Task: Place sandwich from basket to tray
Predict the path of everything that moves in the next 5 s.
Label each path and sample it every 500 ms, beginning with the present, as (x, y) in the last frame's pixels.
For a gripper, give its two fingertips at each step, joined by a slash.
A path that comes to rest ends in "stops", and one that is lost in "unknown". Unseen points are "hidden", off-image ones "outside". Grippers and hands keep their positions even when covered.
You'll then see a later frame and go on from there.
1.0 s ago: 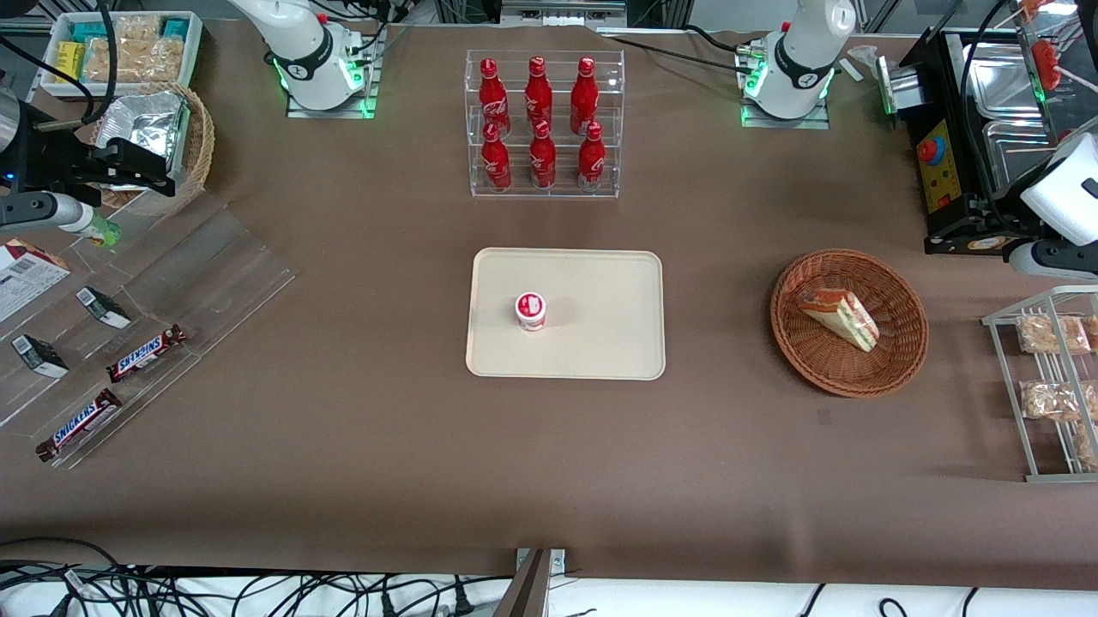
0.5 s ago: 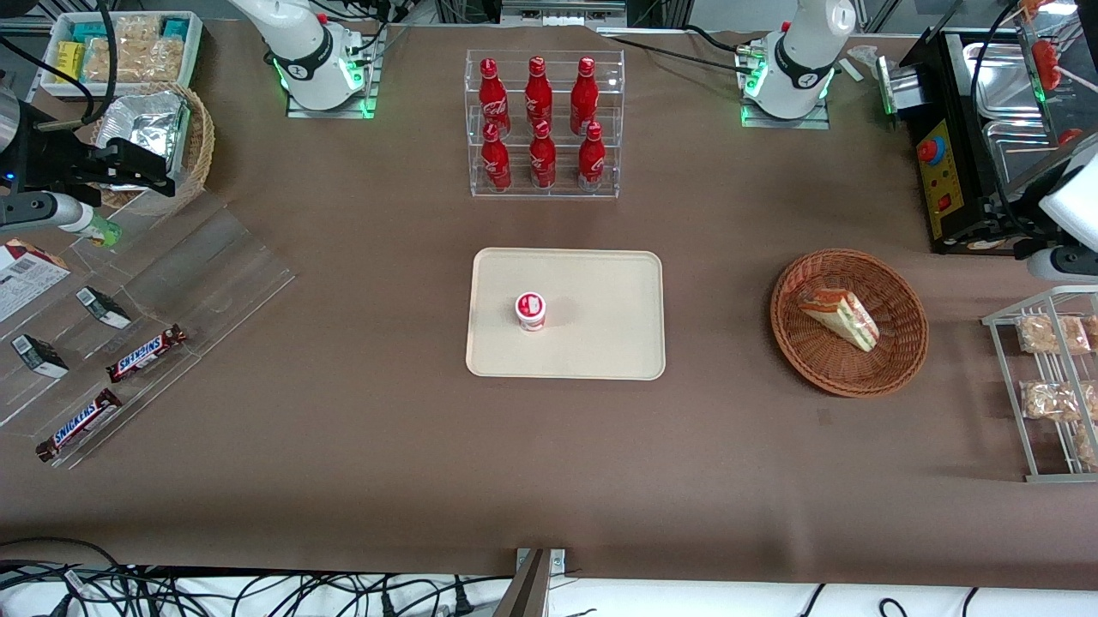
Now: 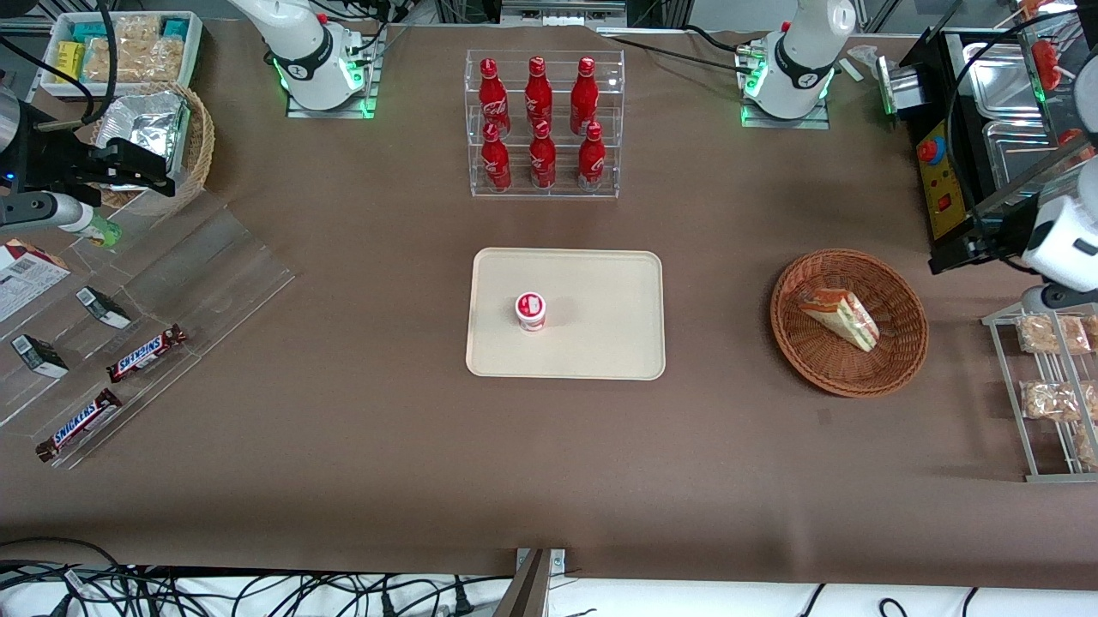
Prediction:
wrapped triangular sandwich: (841, 317) (841, 317) (841, 317) (841, 317) (841, 317) (841, 317) (841, 317) (829, 315) (811, 312) (772, 307) (689, 299)
gripper: (932, 269)/(993, 255) (892, 302)/(935, 273) (868, 313)/(901, 280) (847, 324)/(876, 292) (837, 328)/(865, 296) (828, 325)/(855, 294) (834, 318)/(845, 306) (839, 312)/(846, 306) (835, 310)/(844, 304) (766, 295)/(777, 291) (677, 275)/(688, 276)

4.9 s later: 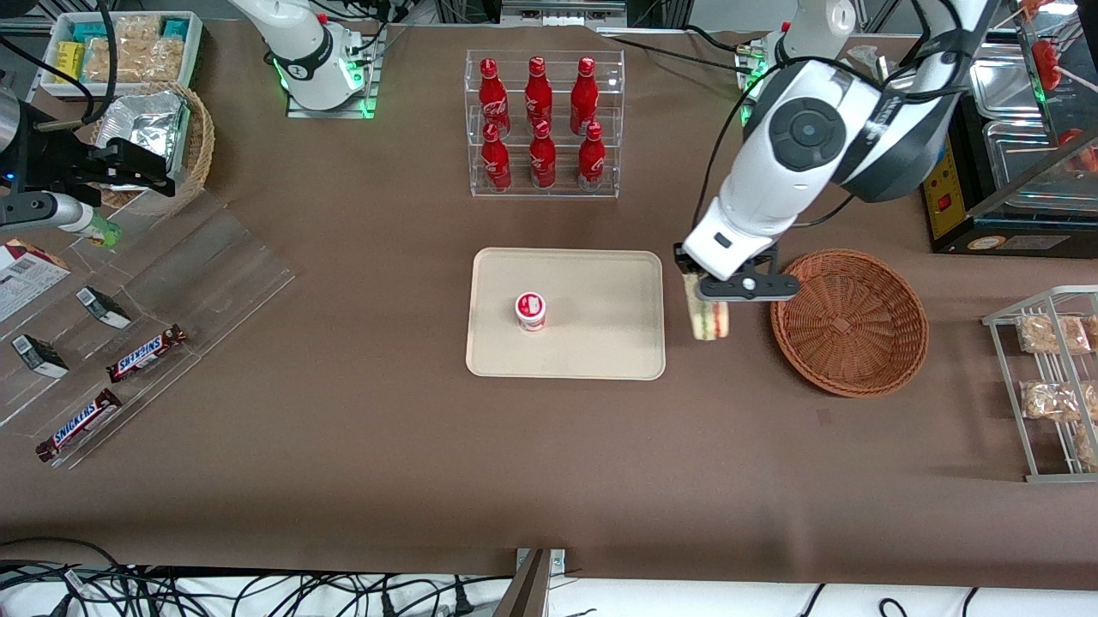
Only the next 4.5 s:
wrapped triangular sandwich: (705, 300) (646, 297) (629, 299) (617, 301) stops
gripper: (695, 276)/(706, 276) (640, 275)/(650, 277) (618, 285)/(625, 286) (612, 289)/(621, 290) (595, 288)/(632, 292) (617, 299)/(668, 298) (698, 315)/(756, 301) (748, 305)/(808, 285) (821, 284)/(885, 270) (929, 238)/(1001, 239)

